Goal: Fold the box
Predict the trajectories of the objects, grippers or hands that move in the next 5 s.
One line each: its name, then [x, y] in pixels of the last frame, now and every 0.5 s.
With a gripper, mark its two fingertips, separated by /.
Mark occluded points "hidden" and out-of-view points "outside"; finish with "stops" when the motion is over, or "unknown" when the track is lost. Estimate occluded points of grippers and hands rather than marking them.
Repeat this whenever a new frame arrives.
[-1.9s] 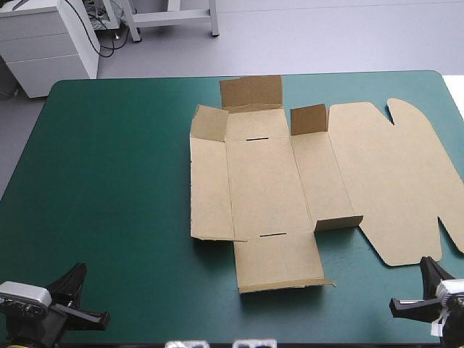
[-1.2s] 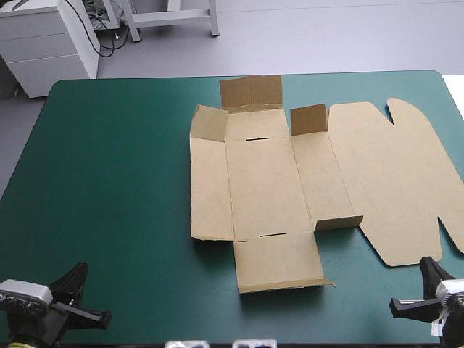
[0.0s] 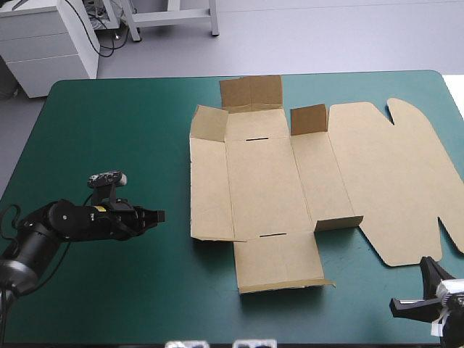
brown cardboard box: [324, 181] [324, 181] [324, 181] [324, 181] [324, 182] [319, 186] [287, 203] [254, 213] [218, 209] [219, 200] [229, 197]
left gripper: [160, 213]/[158, 220] [176, 191]/[175, 208] [190, 195]/[175, 212] [211, 203]/[189, 217] [221, 207]/[206, 215] [213, 204]/[209, 206] [181, 185]/[176, 186] [157, 166]/[153, 165] [151, 145]/[148, 143] [167, 128]/[166, 124] [183, 122]/[182, 118]

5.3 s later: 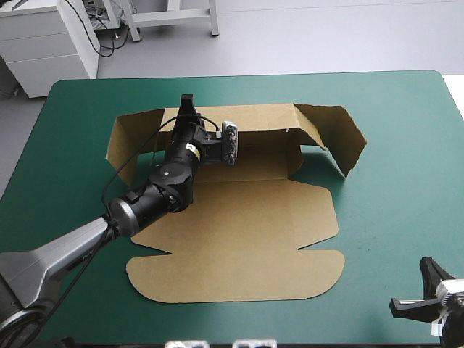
brown cardboard box: [234, 199] [231, 199] [230, 199] [228, 199] [228, 199] [228, 200] [228, 200] [228, 202] [232, 210] [235, 217] [235, 215]
left gripper: [188, 123]/[188, 120] [186, 132]/[186, 128] [184, 131]/[184, 127] [181, 127]/[181, 124] [182, 126]/[182, 123] [184, 128]/[184, 124] [185, 130]/[185, 127] [186, 134]/[186, 130] [186, 143]/[186, 139] [187, 152]/[187, 148] [188, 146]/[188, 143]
right gripper: [423, 258]/[429, 258] [418, 254]/[424, 253] [394, 232]/[399, 230] [375, 200]/[378, 196] [337, 120]/[340, 117] [327, 100]/[330, 96] [323, 92]/[327, 89] [320, 86]/[324, 83] [322, 88]/[325, 85] [323, 90]/[327, 87] [320, 96]/[324, 93]

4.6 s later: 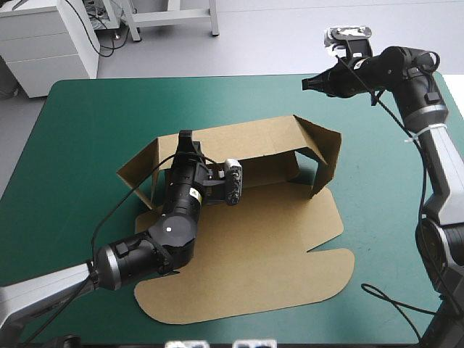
left gripper: [187, 152]/[187, 148] [188, 145]/[188, 142] [189, 139]/[189, 136] [189, 138]/[189, 134] [189, 138]/[189, 134] [189, 138]/[189, 134] [189, 138]/[189, 134] [189, 138]/[189, 134] [189, 138]/[189, 134] [190, 135]/[190, 131] [192, 133]/[192, 130]
right gripper: [323, 91]/[327, 88] [320, 97]/[323, 94] [316, 104]/[319, 101] [317, 122]/[321, 119] [309, 120]/[313, 118] [305, 143]/[308, 140] [295, 154]/[298, 150] [285, 164]/[286, 160] [272, 173]/[273, 169] [267, 164]/[269, 159] [271, 156]/[278, 151]

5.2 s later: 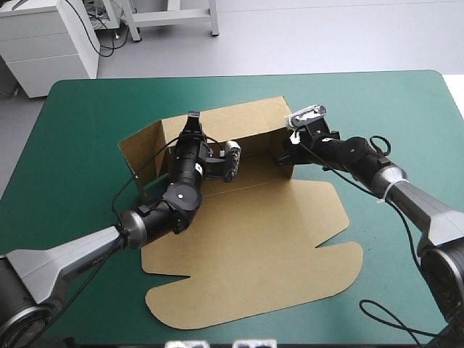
brown cardboard box: [238, 209] [237, 210] [242, 193] [240, 190] [238, 194] [243, 197] [251, 205] [253, 219] [252, 243] [259, 241] [260, 231]
left gripper: [192, 133]/[192, 130] [193, 136]/[194, 126] [203, 151]/[208, 125] [204, 160]/[197, 121] [173, 167]/[154, 120] [88, 164]/[77, 139] [69, 153]/[65, 144] [76, 151]/[74, 145] [82, 148]/[79, 142] [83, 144]/[79, 138] [85, 142]/[82, 137]
right gripper: [274, 154]/[286, 149] [277, 152]/[286, 149] [276, 137]/[284, 134] [276, 135]/[283, 132] [277, 138]/[285, 136] [282, 138]/[290, 136] [293, 141]/[301, 139] [310, 147]/[318, 145] [317, 173]/[325, 171] [311, 169]/[319, 167] [302, 156]/[310, 155]

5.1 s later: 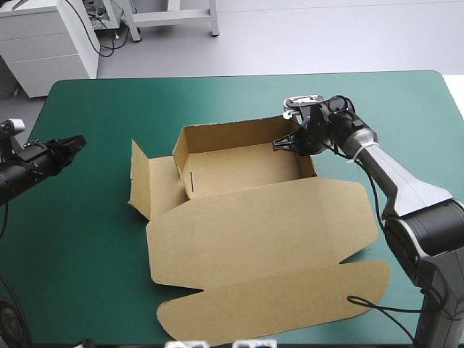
brown cardboard box: [259, 228] [260, 228] [260, 228] [260, 228] [258, 209] [256, 184] [255, 163] [263, 170] [263, 179] [264, 187] [263, 185]
left gripper: [86, 142]/[83, 136] [86, 143]/[83, 137] [89, 143]/[86, 138] [91, 144]/[89, 138] [98, 146]/[95, 140] [106, 148]/[103, 142] [118, 150]/[115, 144] [153, 148]/[151, 142] [164, 142]/[161, 134] [169, 150]/[167, 135] [168, 153]/[170, 134]
right gripper: [299, 154]/[308, 152] [288, 153]/[308, 152] [291, 161]/[307, 159] [295, 169]/[306, 166] [309, 150]/[319, 147] [326, 124]/[336, 121] [339, 102]/[349, 100] [323, 112]/[334, 110] [312, 121]/[322, 118] [301, 124]/[311, 121] [300, 123]/[310, 120]

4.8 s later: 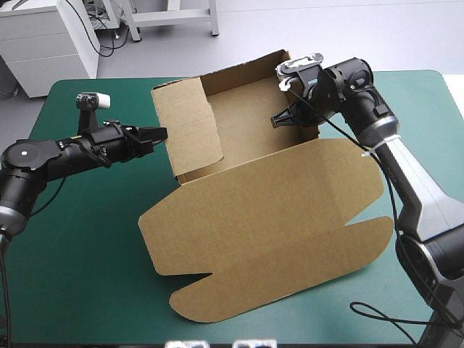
brown cardboard box: [263, 185] [262, 185] [260, 185] [262, 184] [265, 184] [263, 181] [259, 185] [246, 179] [246, 181] [246, 197] [249, 210]
left gripper: [168, 153]/[167, 132] [168, 153]/[173, 135] [166, 152]/[170, 133] [169, 154]/[176, 138] [173, 156]/[182, 143] [174, 151]/[186, 139] [168, 155]/[183, 146] [153, 148]/[169, 142] [155, 142]/[170, 138] [170, 147]/[185, 143] [175, 155]/[190, 155]
right gripper: [300, 123]/[310, 120] [300, 123]/[310, 120] [299, 123]/[309, 120] [297, 121]/[307, 118] [295, 119]/[306, 116] [294, 117]/[304, 115] [290, 119]/[300, 116] [286, 118]/[296, 115] [290, 124]/[300, 121] [293, 142]/[303, 141] [291, 155]/[302, 153]

